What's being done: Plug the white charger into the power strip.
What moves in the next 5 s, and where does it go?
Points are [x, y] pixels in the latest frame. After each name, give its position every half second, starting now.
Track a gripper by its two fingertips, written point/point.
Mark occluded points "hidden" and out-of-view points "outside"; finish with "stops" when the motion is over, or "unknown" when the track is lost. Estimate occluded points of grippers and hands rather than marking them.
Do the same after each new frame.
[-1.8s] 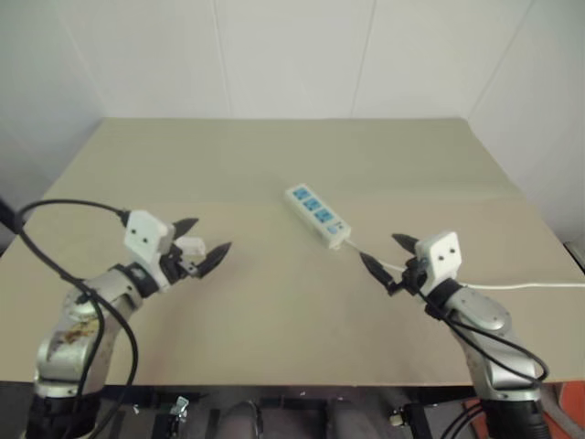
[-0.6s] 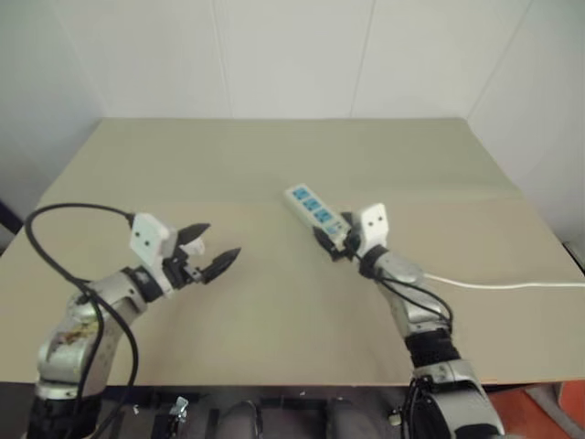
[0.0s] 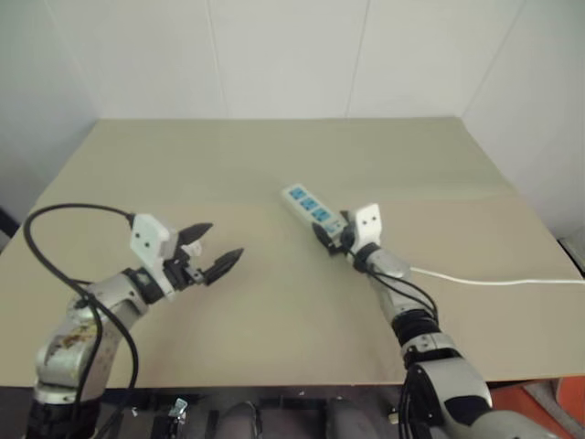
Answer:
white power strip with blue sockets: [314, 216] [312, 215] [310, 214] [308, 213] [303, 212] [295, 206] [271, 246] [257, 286] [254, 291] [258, 287] [259, 284]
white charger: [186, 249] [184, 251] [182, 252] [179, 254] [175, 256] [176, 253] [176, 250] [176, 248] stops
left gripper: [213, 223]/[244, 249] [212, 224]/[243, 250] [214, 225]/[245, 250] [214, 225]/[245, 251] [210, 227]/[242, 253] [201, 218]/[232, 246] [181, 199]/[204, 234] [170, 200]/[180, 240] [170, 207]/[168, 246] [183, 219]/[178, 254] [186, 230]/[179, 262]
right gripper: [312, 222]/[339, 211] [309, 225]/[335, 212] [312, 230]/[339, 217] [310, 230]/[337, 218] [304, 230]/[332, 218] [303, 232]/[329, 212] [293, 271]/[309, 239] [284, 307]/[293, 270] stops

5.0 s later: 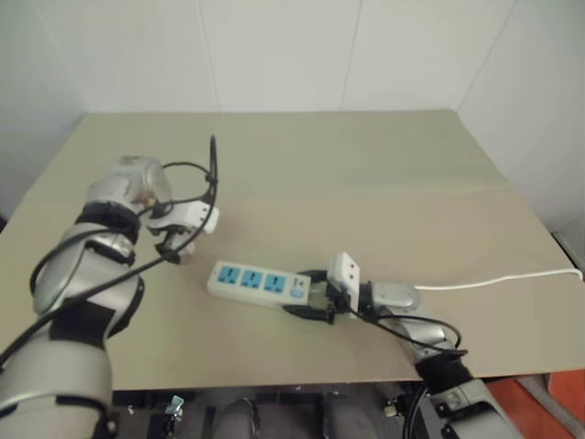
white charger: [180, 246] [188, 237] [197, 228] [253, 182] [266, 223] [272, 273] [278, 280] [278, 280] [280, 283] [280, 286] [277, 289]
left gripper: [186, 230]/[179, 262] [194, 225]/[191, 251] [203, 220]/[204, 239] [258, 165]/[268, 187] [270, 205]/[281, 225] [276, 255]/[286, 273] [283, 263]/[292, 282] [284, 264]/[291, 284] [284, 268]/[292, 287] [284, 271]/[292, 291] [282, 275]/[290, 294]

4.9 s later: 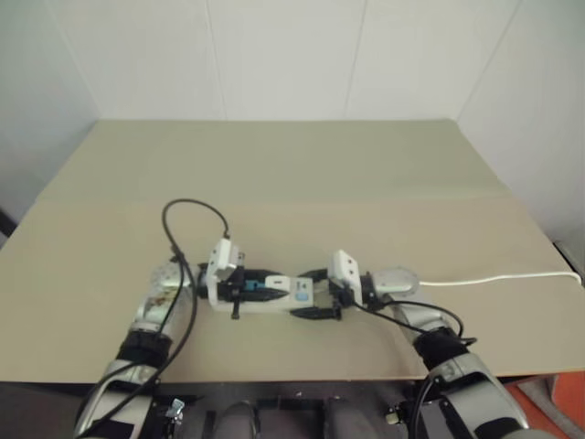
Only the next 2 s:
left gripper: [282, 274]/[290, 294] [282, 276]/[289, 296] [282, 278]/[288, 298] [256, 277]/[261, 310] [234, 273]/[234, 315]
right gripper: [289, 312]/[297, 276] [288, 313]/[296, 278] [288, 315]/[295, 279] [305, 316]/[310, 281] [325, 317]/[328, 282]

